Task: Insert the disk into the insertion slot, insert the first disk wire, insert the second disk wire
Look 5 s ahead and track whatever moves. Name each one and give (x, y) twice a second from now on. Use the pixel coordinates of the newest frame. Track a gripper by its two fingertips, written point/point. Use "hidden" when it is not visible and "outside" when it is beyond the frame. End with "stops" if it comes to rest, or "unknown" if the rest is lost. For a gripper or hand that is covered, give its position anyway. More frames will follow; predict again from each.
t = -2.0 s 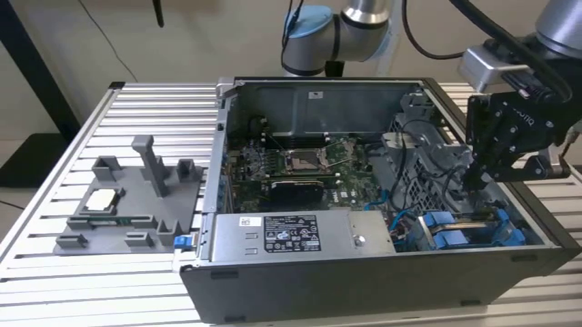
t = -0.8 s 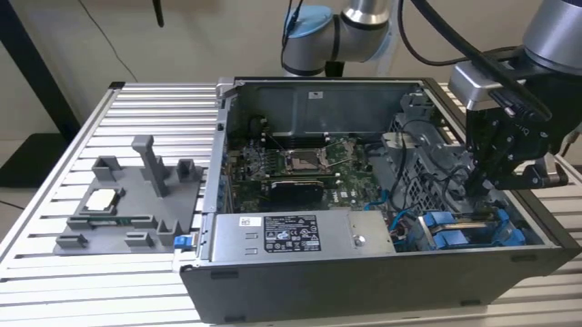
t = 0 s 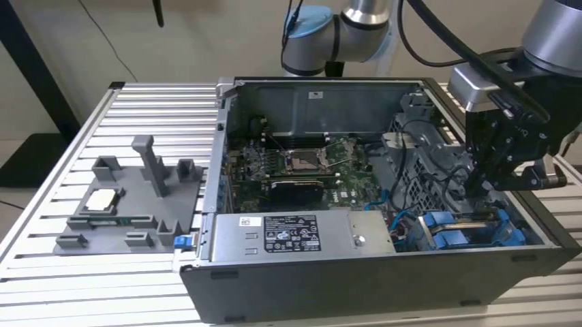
gripper: (474, 188)/(477, 192) (474, 191)/(476, 195) (475, 196)/(478, 200) (475, 200)/(478, 204) (473, 202)/(476, 206) stops

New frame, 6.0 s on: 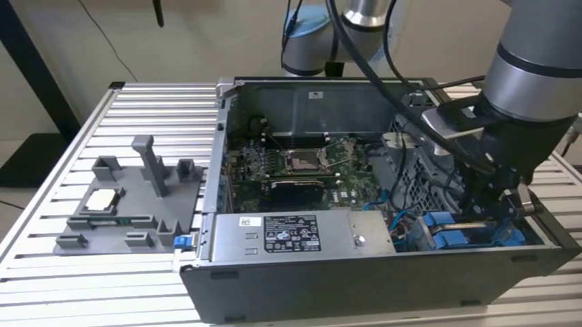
gripper: (468, 209)/(471, 213) (466, 206)/(472, 215) (468, 202)/(474, 211) (469, 199)/(476, 208) (470, 197)/(476, 207) (474, 197)/(480, 206) (476, 194)/(482, 203) (480, 187)/(487, 196) (486, 179)/(493, 188) (489, 173)/(496, 183) (490, 172)/(497, 181)

